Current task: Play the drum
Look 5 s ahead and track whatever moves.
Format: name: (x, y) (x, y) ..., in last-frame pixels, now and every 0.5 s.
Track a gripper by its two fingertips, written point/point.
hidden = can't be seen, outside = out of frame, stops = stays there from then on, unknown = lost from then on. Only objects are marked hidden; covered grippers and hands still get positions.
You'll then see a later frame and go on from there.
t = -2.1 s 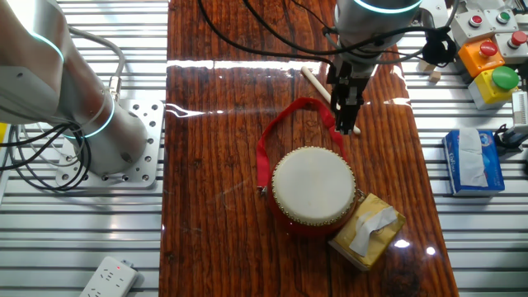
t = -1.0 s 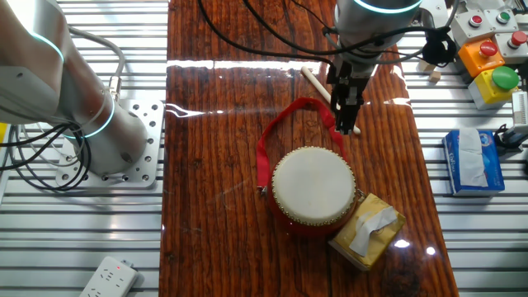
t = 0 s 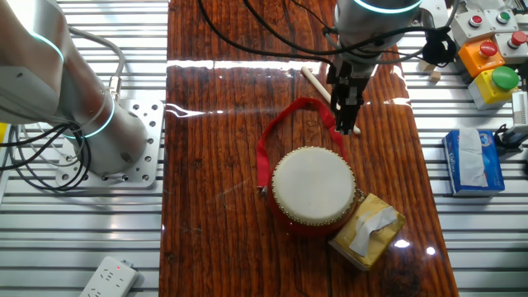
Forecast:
gripper: (336, 85)/(340, 129) (335, 87)/(340, 128) (333, 97)/(341, 122) (336, 109)/(336, 110) (337, 108)/(337, 108) (343, 97)/(343, 97) (350, 92)/(350, 92) stops

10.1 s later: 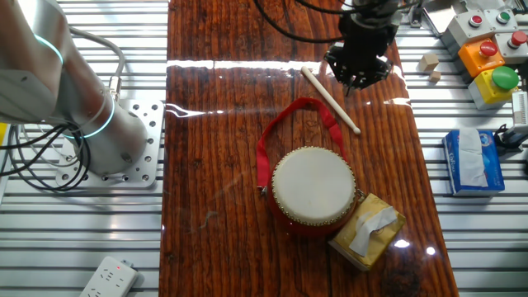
gripper: (349, 94)/(349, 94) (350, 96)/(350, 96) (349, 94)/(349, 94) (350, 91)/(350, 91) (349, 91)/(349, 91) (350, 90)/(350, 90) (349, 90)/(349, 90) (345, 79)/(345, 79) (339, 62)/(339, 62) (334, 56)/(334, 56) (334, 56)/(334, 56)

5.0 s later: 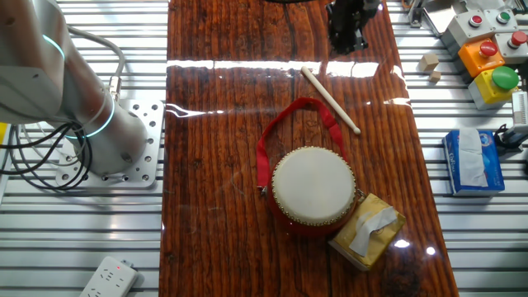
gripper: (334, 56)/(334, 56) (333, 57)/(333, 57) (331, 56)/(335, 59) (324, 57)/(341, 62) (323, 64)/(340, 64) (321, 70)/(337, 69) (320, 76)/(329, 75) (318, 79)/(325, 78) stops

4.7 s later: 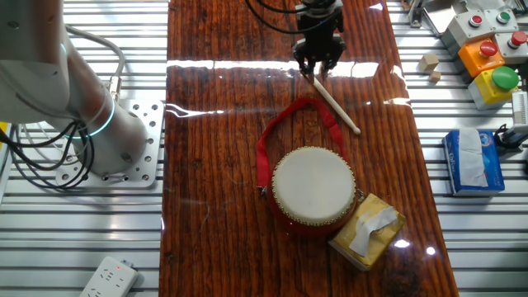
wooden drumstick: (330, 100) (330, 100) (330, 100) (330, 100) (330, 100) (330, 101) (327, 101) (323, 100) (325, 97) (325, 90) (327, 92)
gripper: (315, 81)/(322, 80) (315, 81)/(322, 80) (315, 82)/(322, 80) (315, 81)/(322, 80) (314, 84)/(321, 83) (313, 85)/(320, 84) (312, 85)/(320, 83) (316, 82)/(321, 81) (319, 78)/(323, 77) (321, 69)/(326, 69) (322, 68)/(327, 68)

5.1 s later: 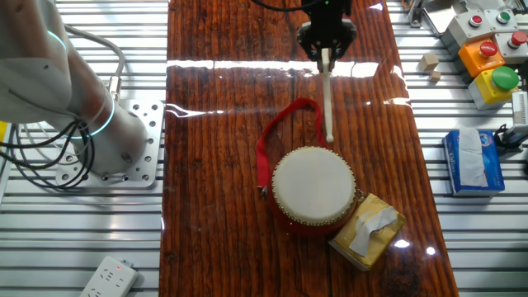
wooden drumstick: (328, 94) (331, 95) (332, 106) (332, 124) (331, 126) (331, 125) (330, 126) (323, 129) stops
gripper: (325, 71)/(330, 70) (328, 68)/(333, 68) (328, 81)/(334, 80) (330, 99)/(335, 99) stops

